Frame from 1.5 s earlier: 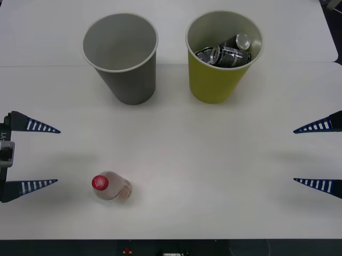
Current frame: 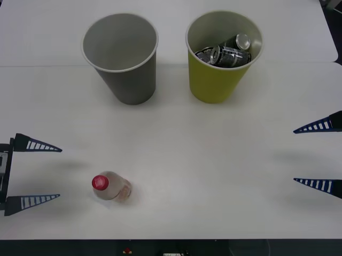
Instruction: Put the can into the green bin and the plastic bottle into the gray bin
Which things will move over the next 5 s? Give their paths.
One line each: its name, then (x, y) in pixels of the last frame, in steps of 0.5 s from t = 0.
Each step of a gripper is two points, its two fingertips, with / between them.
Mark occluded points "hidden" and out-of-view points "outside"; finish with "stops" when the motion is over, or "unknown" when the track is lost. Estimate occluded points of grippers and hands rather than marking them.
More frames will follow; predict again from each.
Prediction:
clear plastic bottle with red cap: (112, 186) (112, 186) (112, 186) (112, 186) (112, 186) (113, 186) (113, 184) (112, 179) (109, 171) (106, 159) (89, 130)
left gripper: (62, 150)/(60, 195) (70, 155)/(68, 199) (81, 161)/(80, 203) (97, 165)/(96, 207) (110, 169)/(109, 206) (118, 173)/(117, 201) (121, 175)/(122, 198) (119, 174)/(120, 194) (116, 167)/(117, 186) (111, 154)/(114, 175) (98, 128)/(101, 147)

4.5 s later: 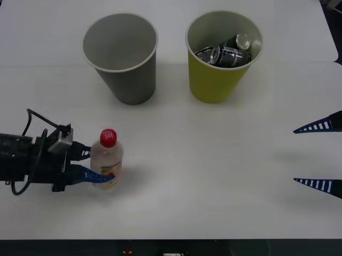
clear plastic bottle with red cap: (107, 161) (91, 132) (74, 104) (78, 69) (84, 33) (100, 34) (120, 50) (124, 63) (127, 69) stops
left gripper: (112, 156)/(114, 177) (98, 130)/(102, 149) (85, 105)/(90, 120) (88, 67)/(93, 81) (94, 28)/(99, 41) (104, 15)/(112, 29) (116, 11)/(126, 28) (118, 10)/(132, 29) (93, 17)/(115, 38) (81, 32)/(96, 57) (71, 58)/(83, 91)

